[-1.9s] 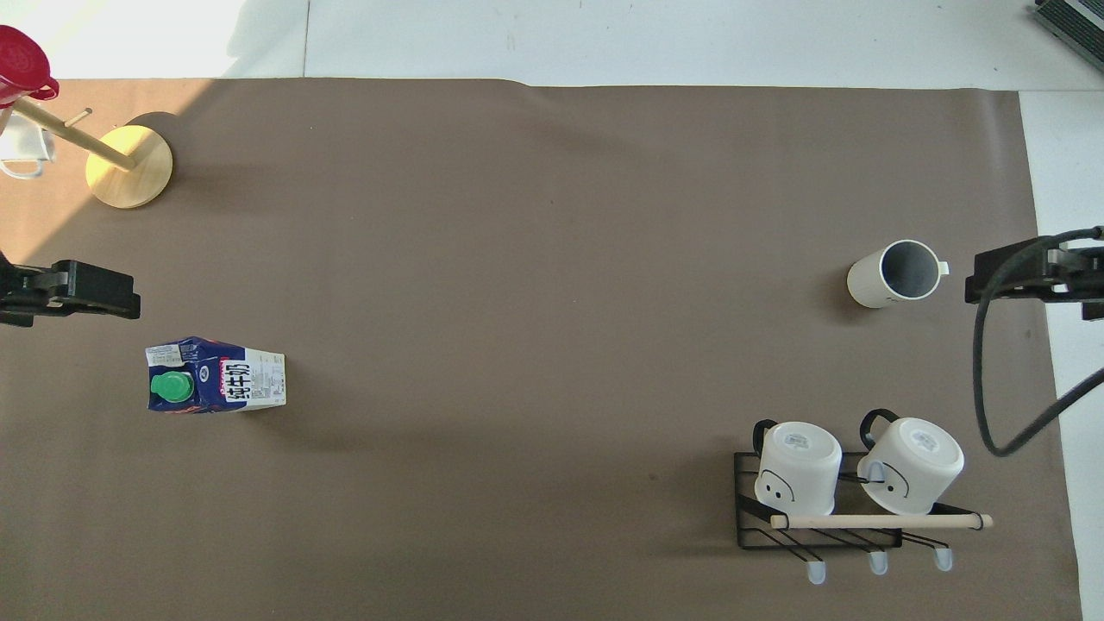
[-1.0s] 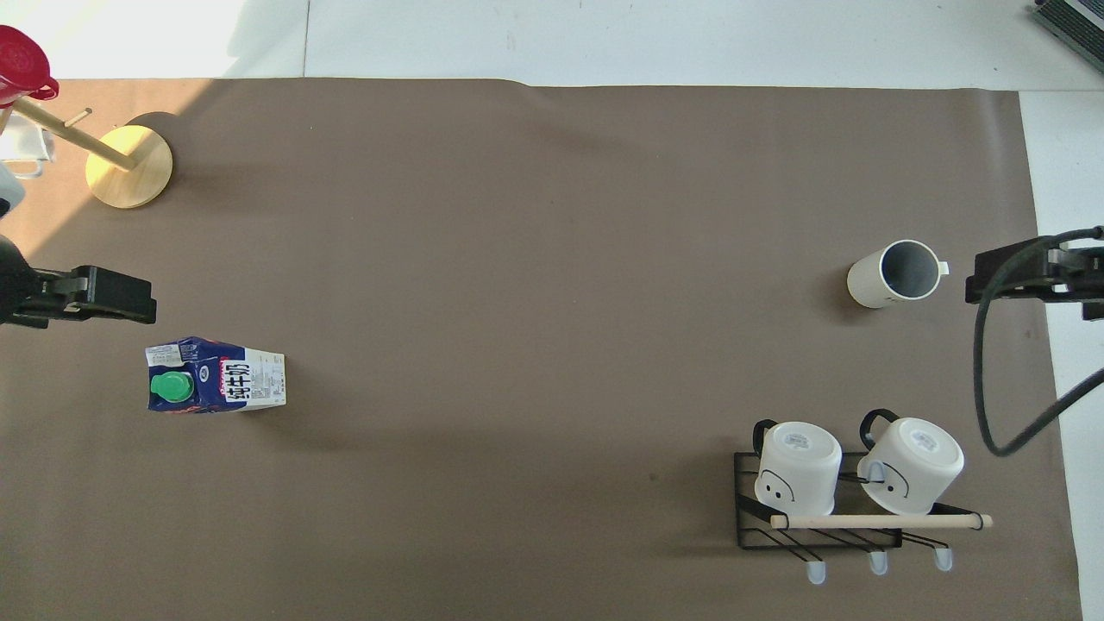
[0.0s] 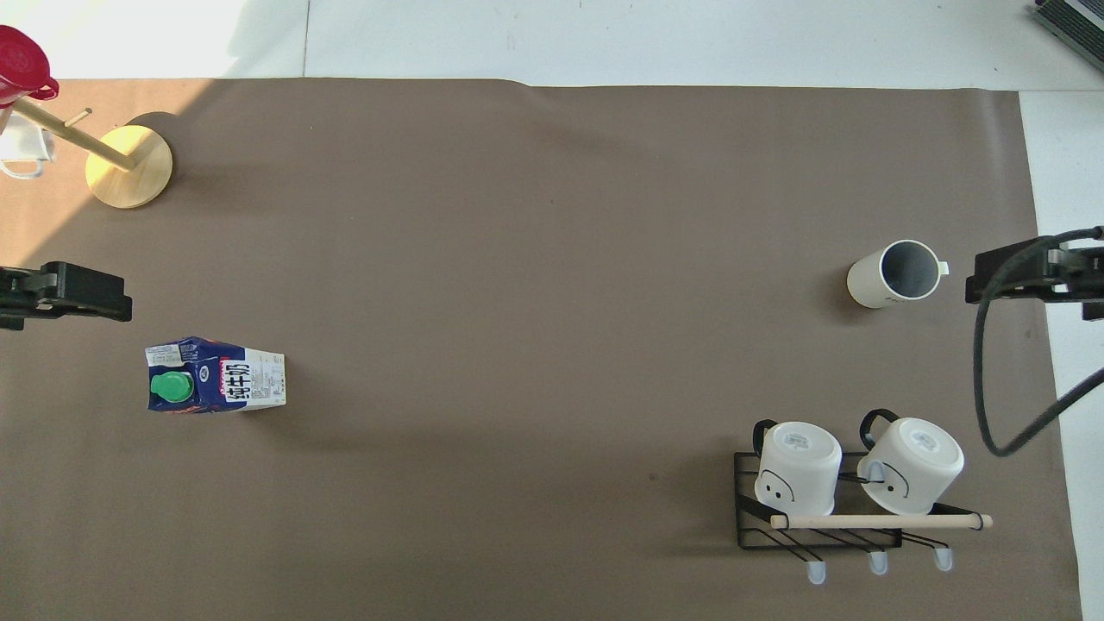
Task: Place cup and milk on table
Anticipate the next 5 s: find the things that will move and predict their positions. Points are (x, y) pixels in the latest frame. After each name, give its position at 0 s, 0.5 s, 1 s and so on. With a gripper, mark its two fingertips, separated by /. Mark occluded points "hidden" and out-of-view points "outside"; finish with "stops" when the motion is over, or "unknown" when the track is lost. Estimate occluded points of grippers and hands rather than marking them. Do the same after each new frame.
robot's left gripper: (118, 308)/(16, 317) (118, 308)/(17, 317) (118, 308)/(17, 317) (118, 308)/(17, 317) (118, 308)/(16, 317) (119, 308)/(17, 317) (116, 309)/(14, 319) (106, 306)/(4, 320) (94, 300)/outside (94, 300)/outside (107, 301)/(2, 320)
robot's right gripper: (1087, 306)/(976, 290) (1087, 306)/(976, 290) (1087, 306)/(976, 290) (1087, 306)/(976, 290) (1087, 306)/(976, 290) (1085, 298)/(975, 282) (1055, 254)/(955, 246) (974, 254)/(894, 249) (931, 265)/(861, 262) (914, 277)/(850, 277) (889, 286)/(862, 286)

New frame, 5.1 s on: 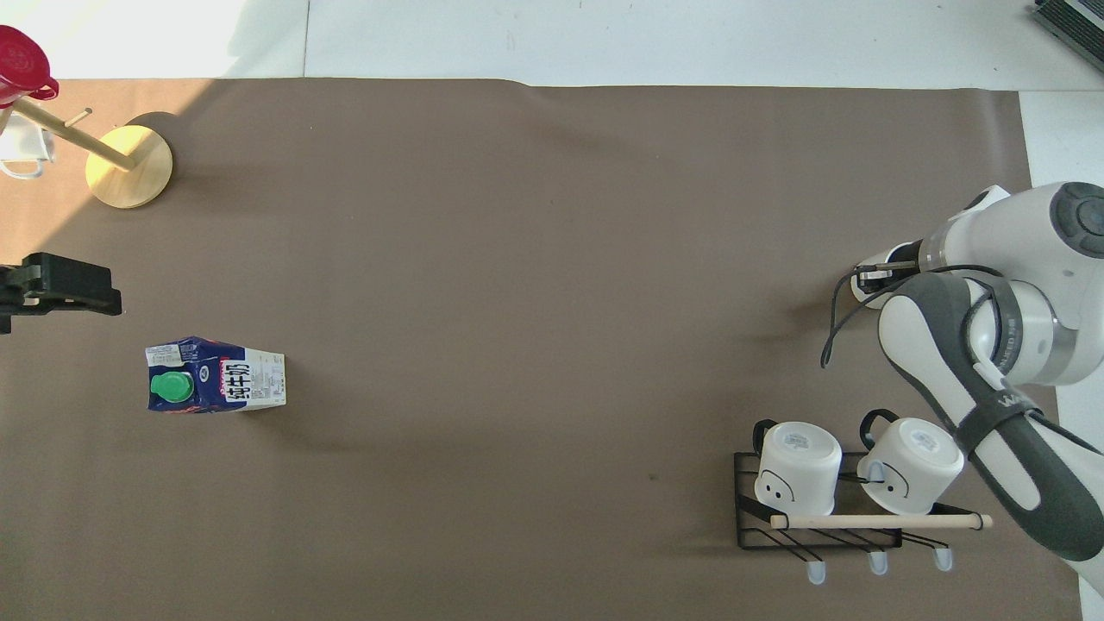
white cup with dark interior: (897, 276) (895, 268) (885, 243) hidden hidden hidden hidden hidden hidden hidden (462, 374)
robot's left gripper: (107, 301)/(3, 320) (109, 302)/(4, 320) (111, 302)/(6, 320) (111, 302)/(6, 320) (112, 304)/(7, 322) (114, 326)/(11, 343) (115, 335)/(12, 353) (121, 337)/(20, 355) (142, 341)/(47, 353) (156, 361)/(68, 369) (184, 389)/(102, 389)
robot's right gripper: (881, 286)/(868, 286) (872, 274)/(869, 274) (848, 243)/(844, 243) (721, 251)/(718, 251) (599, 272)/(596, 271) (486, 333)/(483, 332) (452, 354)/(449, 354) (441, 370)/(438, 369) (449, 365)/(440, 363) (472, 338)/(414, 323) (622, 278)/(542, 253)

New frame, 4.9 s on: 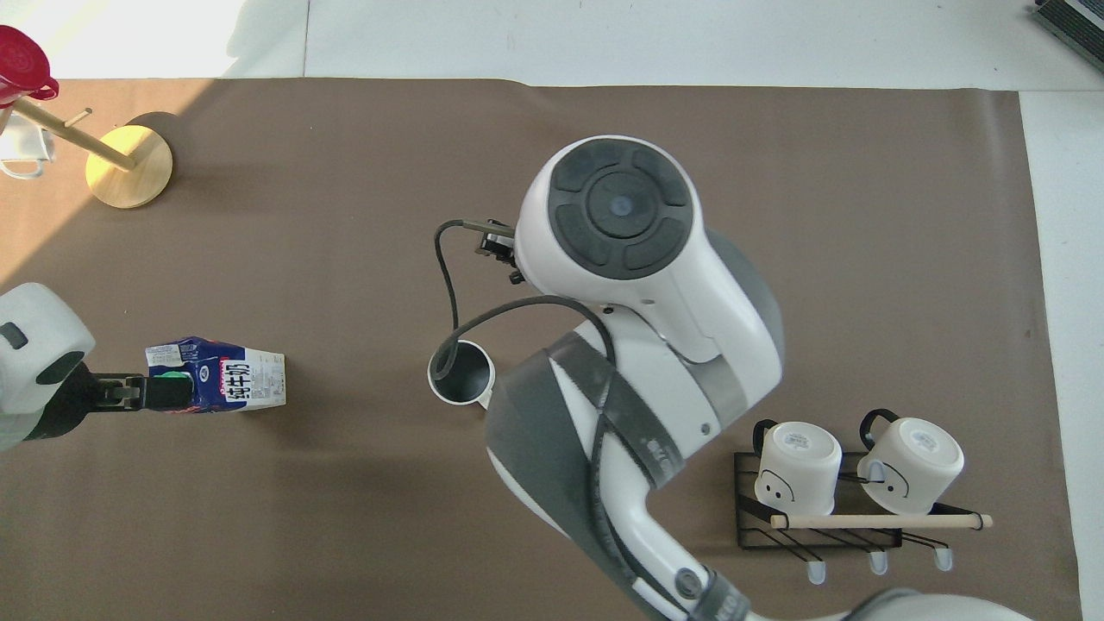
blue milk carton with green cap: (216, 376) (216, 376) (216, 376) (214, 374) (217, 373) (307, 371) (345, 366) (365, 361) (376, 361) stops
robot's left gripper: (181, 389)/(98, 390) (199, 390)/(120, 388) (207, 392)/(142, 387) (197, 389)/(158, 386) (198, 384)/(158, 384) (295, 380)/(257, 384) (335, 374)/(298, 379) (357, 370)/(321, 373) (369, 368)/(334, 371) stops
robot's right gripper: (596, 279)/(518, 254) (829, 243)/(737, 220) (1028, 258)/(920, 248) (1054, 291)/(942, 284) (1049, 315)/(938, 307) (1056, 311)/(946, 301) stops

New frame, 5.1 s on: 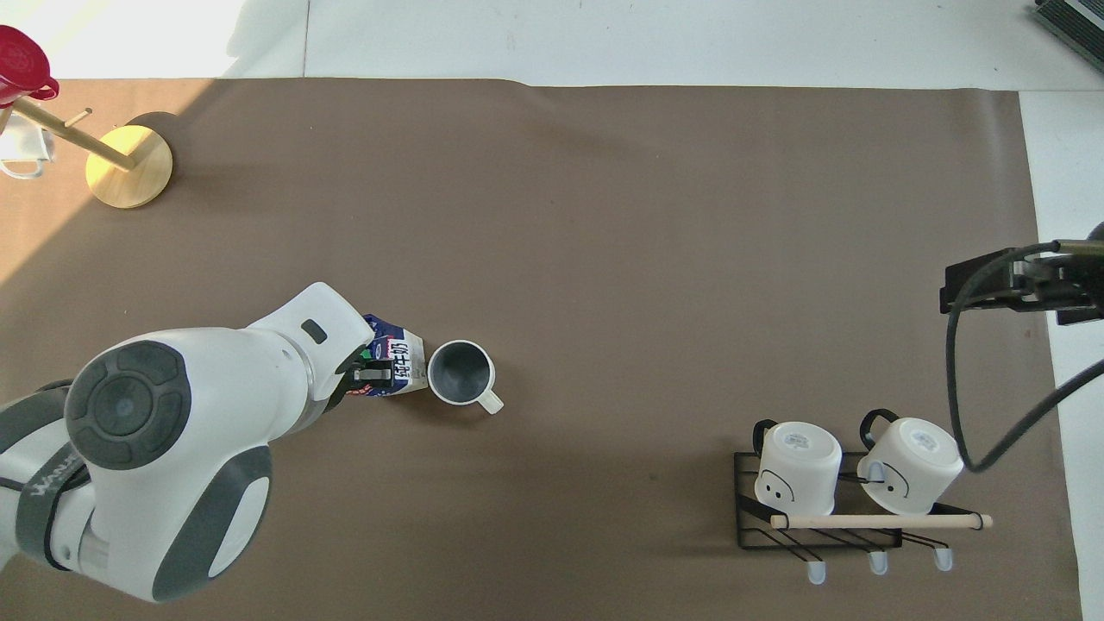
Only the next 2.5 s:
robot's left gripper: (375, 365)/(339, 365) (386, 363)/(313, 364) (276, 349)/(180, 357) (91, 340)/outside (59, 333)/outside (14, 328)/outside

